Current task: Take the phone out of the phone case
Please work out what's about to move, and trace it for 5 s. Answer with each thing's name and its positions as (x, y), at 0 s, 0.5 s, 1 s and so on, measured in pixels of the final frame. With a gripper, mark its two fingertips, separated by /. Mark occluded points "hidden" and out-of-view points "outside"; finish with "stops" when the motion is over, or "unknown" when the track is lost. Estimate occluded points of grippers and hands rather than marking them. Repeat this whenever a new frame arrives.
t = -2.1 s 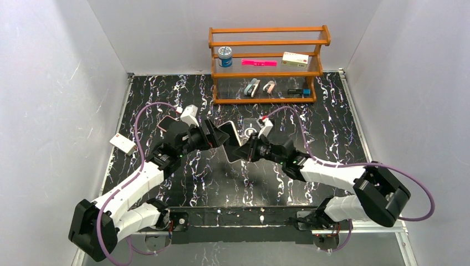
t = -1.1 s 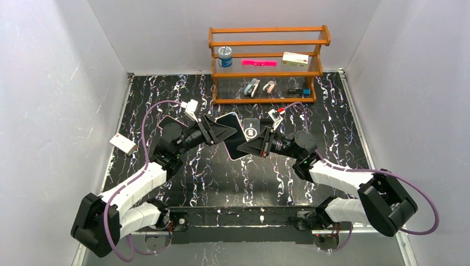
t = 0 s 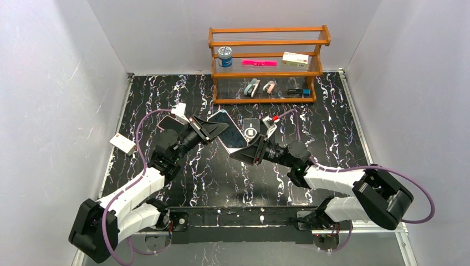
dark blue phone: (228, 132) (227, 129) (226, 128) (224, 126) (222, 127) (220, 127) (219, 130) (217, 132) (215, 130) stops
beige phone case: (228, 132) (227, 129) (226, 128) (224, 126) (222, 127) (220, 127) (219, 130) (217, 132) (215, 130) stops
robot's left gripper: (227, 124)/(228, 124) (225, 121)/(225, 121) (226, 121)/(226, 120) (225, 119)/(225, 118) (223, 119)/(223, 117) (222, 120)/(222, 119) (222, 123)/(222, 122) (217, 124)/(217, 123) (213, 122)/(213, 121) (215, 122)/(215, 121) (215, 119)/(215, 117)
robot's right gripper: (230, 154)/(231, 151) (227, 151)/(228, 149) (227, 152)/(227, 151) (225, 150)/(226, 148) (224, 151)/(225, 149) (220, 153)/(220, 152) (220, 155)/(219, 154) (217, 155)/(217, 150) (215, 153)/(216, 150) stops

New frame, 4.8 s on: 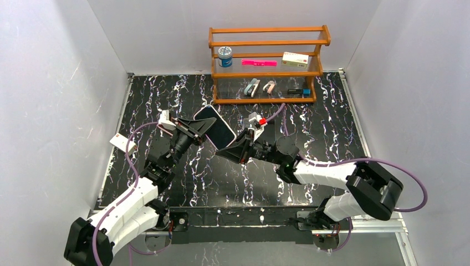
robot's left gripper: (216, 120)/(216, 119) (217, 121)/(217, 119) (217, 121)/(218, 120) (224, 124)/(225, 124) (227, 125)/(227, 125) (227, 125)/(227, 126) (229, 127)/(230, 127) (227, 123)/(228, 123) (222, 121)/(222, 121) (217, 122)/(218, 122) (218, 120)/(218, 120)
robot's right gripper: (216, 151)/(217, 149) (216, 153)/(217, 150) (231, 150)/(233, 144) (234, 157)/(234, 145) (225, 158)/(224, 149) (222, 155)/(221, 152) (224, 158)/(223, 155) (220, 151)/(220, 148) (225, 150)/(229, 140) (229, 154)/(233, 148) (224, 153)/(225, 151)

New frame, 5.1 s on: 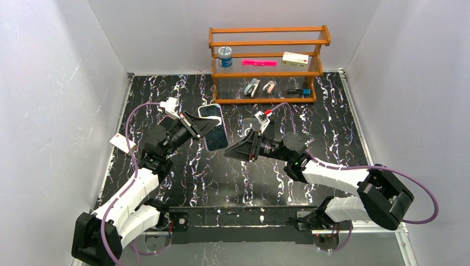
dark blue phone: (213, 127) (214, 127) (214, 128) (216, 129) (220, 132) (223, 132) (234, 119) (238, 116) stops
beige phone case: (213, 127) (214, 127) (214, 128) (216, 129) (220, 132) (223, 132) (234, 119) (238, 116) stops
robot's left gripper: (218, 120)/(218, 120) (219, 121)/(219, 121) (220, 121)/(221, 121) (223, 122)/(223, 122) (226, 127)/(226, 127) (229, 127)/(230, 127) (227, 137)/(232, 139) (225, 144)/(232, 144) (229, 143)/(235, 144) (230, 140)/(234, 140) (233, 135)/(237, 135)
robot's right gripper: (224, 153)/(225, 151) (224, 152)/(224, 150) (224, 151)/(224, 150) (227, 151)/(227, 150) (228, 149)/(228, 148) (230, 146)/(230, 146) (240, 134)/(240, 134) stops

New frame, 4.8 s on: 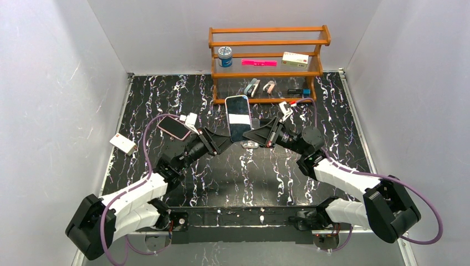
dark blue phone: (239, 118) (238, 121) (243, 123) (263, 123) (286, 128) (285, 130) stops
beige phone case: (239, 118) (238, 121) (233, 122) (216, 121) (225, 124) (232, 127) stops
robot's left gripper: (232, 137)/(236, 137) (236, 134)/(236, 135) (229, 134)/(230, 135) (210, 133)/(211, 133) (222, 135)/(223, 135) (228, 137)/(229, 137) (229, 137)/(231, 137) (226, 139)/(233, 137) (217, 136)/(234, 133) (221, 133)/(239, 131) (224, 134)/(242, 133)
robot's right gripper: (243, 134)/(243, 134) (242, 136)/(242, 136) (242, 141)/(242, 141) (261, 135)/(261, 135) (290, 134)/(290, 134) (288, 140)/(288, 140) (286, 139)/(286, 140) (284, 137)/(290, 142) (285, 136)/(296, 141) (280, 130)/(292, 134) (277, 130)/(290, 133)

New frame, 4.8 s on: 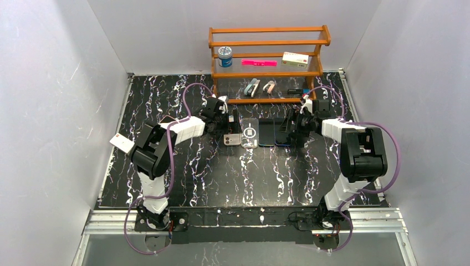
phone in pink case: (174, 128) (174, 128) (174, 128) (174, 128) (174, 128) (177, 132) (181, 138) (191, 148) (201, 160) (205, 164) (209, 166)
robot's left gripper: (224, 134)/(241, 132) (220, 134)/(238, 133) (175, 124)/(194, 114) (165, 130)/(181, 119) (164, 133)/(179, 122) (164, 134)/(177, 122) (169, 135)/(180, 125) (184, 151)/(196, 142) (195, 161)/(207, 152) (198, 165)/(210, 156) (195, 160)/(211, 151)
robot's right gripper: (277, 130)/(290, 133) (279, 134)/(293, 137) (283, 137)/(298, 139) (282, 140)/(297, 141) (281, 142)/(296, 142) (281, 142)/(295, 143) (269, 147)/(282, 144) (242, 163)/(254, 159) (221, 171)/(232, 169) (207, 168)/(214, 167) (215, 169)/(215, 169)

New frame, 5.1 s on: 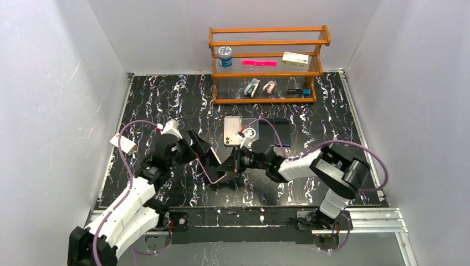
phone in pink case: (211, 165) (223, 152) (228, 148) (227, 150) (224, 145) (221, 140) stops
robot's left gripper: (194, 152)/(210, 145) (208, 147)/(220, 144) (220, 143)/(226, 140) (231, 146)/(232, 146) (228, 142)/(228, 142) (223, 133)/(224, 133) stops
robot's right gripper: (218, 168)/(218, 168) (234, 156)/(235, 156) (236, 156)/(236, 156) (235, 158)/(236, 158) (233, 158)/(233, 156) (226, 163)/(227, 160) (225, 161)/(226, 159) (225, 160)/(225, 159) (228, 157)/(228, 157) (226, 165)/(228, 160) (225, 158)/(226, 157)

